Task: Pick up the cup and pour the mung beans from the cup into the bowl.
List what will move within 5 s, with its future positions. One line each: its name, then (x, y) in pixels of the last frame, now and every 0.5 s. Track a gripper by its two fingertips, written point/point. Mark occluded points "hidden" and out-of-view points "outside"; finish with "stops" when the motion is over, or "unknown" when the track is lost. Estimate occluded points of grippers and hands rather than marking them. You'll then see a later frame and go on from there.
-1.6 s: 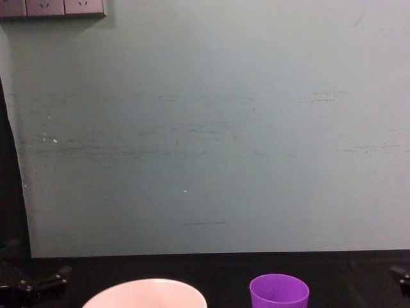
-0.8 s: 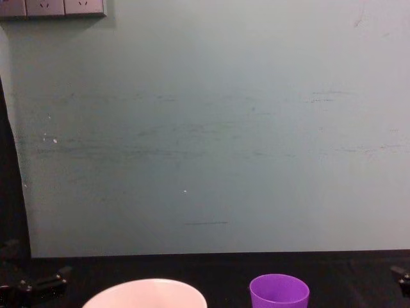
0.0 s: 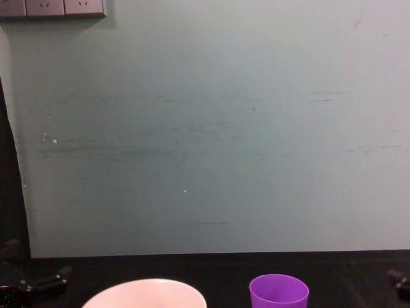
purple plastic cup: (279, 298) (279, 298) (279, 298) (279, 298) (279, 298) (279, 298) (279, 283) (280, 260) (281, 255) stops
robot's right gripper: (391, 277)/outside outside/(366, 287) outside/(322, 303) outside/(297, 300) outside/(290, 291) outside/(289, 293) outside/(284, 290) (255, 252)/(286, 237) stops

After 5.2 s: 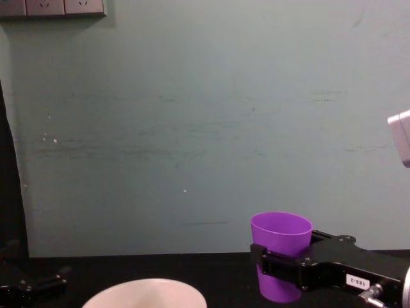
purple plastic cup: (281, 256) (281, 256) (281, 256) (281, 256) (281, 256) (281, 256) (281, 256) (281, 256) (269, 249) (245, 243) (218, 239)
robot's right gripper: (255, 250)/(286, 235) (255, 250)/(286, 235) (255, 250)/(286, 235) (255, 250)/(286, 235) (255, 250)/(286, 235) (255, 250)/(286, 235) (255, 250)/(286, 235) (255, 250)/(286, 235) (249, 249)/(280, 233) (220, 238)/(250, 213) (198, 256)/(222, 220)

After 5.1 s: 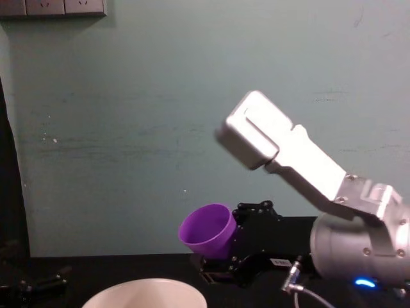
purple plastic cup: (213, 238) (201, 236) (195, 246) (193, 252) (190, 255) (188, 256) (188, 257) (186, 257) (182, 255) (178, 255) (172, 255)
robot's right gripper: (196, 259)/(219, 221) (185, 260)/(203, 217) (182, 273)/(193, 226) (183, 280)/(189, 231) (180, 281)/(184, 232) (179, 284)/(178, 234) (178, 282)/(174, 232) (177, 285)/(171, 235) (179, 285)/(169, 235) (176, 286)/(165, 236) (172, 287)/(159, 237)

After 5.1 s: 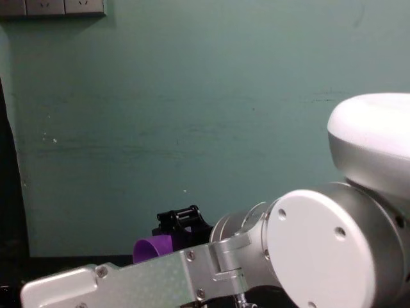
robot's right gripper: (171, 287)/(157, 237) (174, 287)/(159, 237) (174, 293)/(157, 244) (176, 293)/(157, 245) (173, 294)/(153, 247) (173, 293)/(152, 246) (178, 290)/(154, 245) (180, 290)/(153, 247) (177, 287)/(149, 246) (169, 279)/(139, 238) (169, 282)/(139, 242)

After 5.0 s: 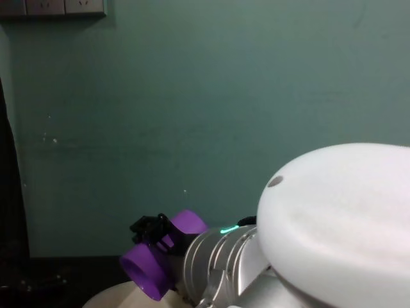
purple plastic cup: (163, 254) (199, 217) (227, 232) (250, 241) (259, 262) (261, 276) (258, 286) (256, 293) stops
robot's right gripper: (169, 282)/(139, 242) (194, 249)/(181, 200) (217, 261)/(224, 211) (231, 260)/(256, 221) (235, 270)/(265, 240) (237, 278)/(270, 261) (233, 281)/(267, 264) (229, 284)/(273, 262) (257, 221)/(305, 205) (317, 229)/(367, 218) (315, 247)/(365, 233)

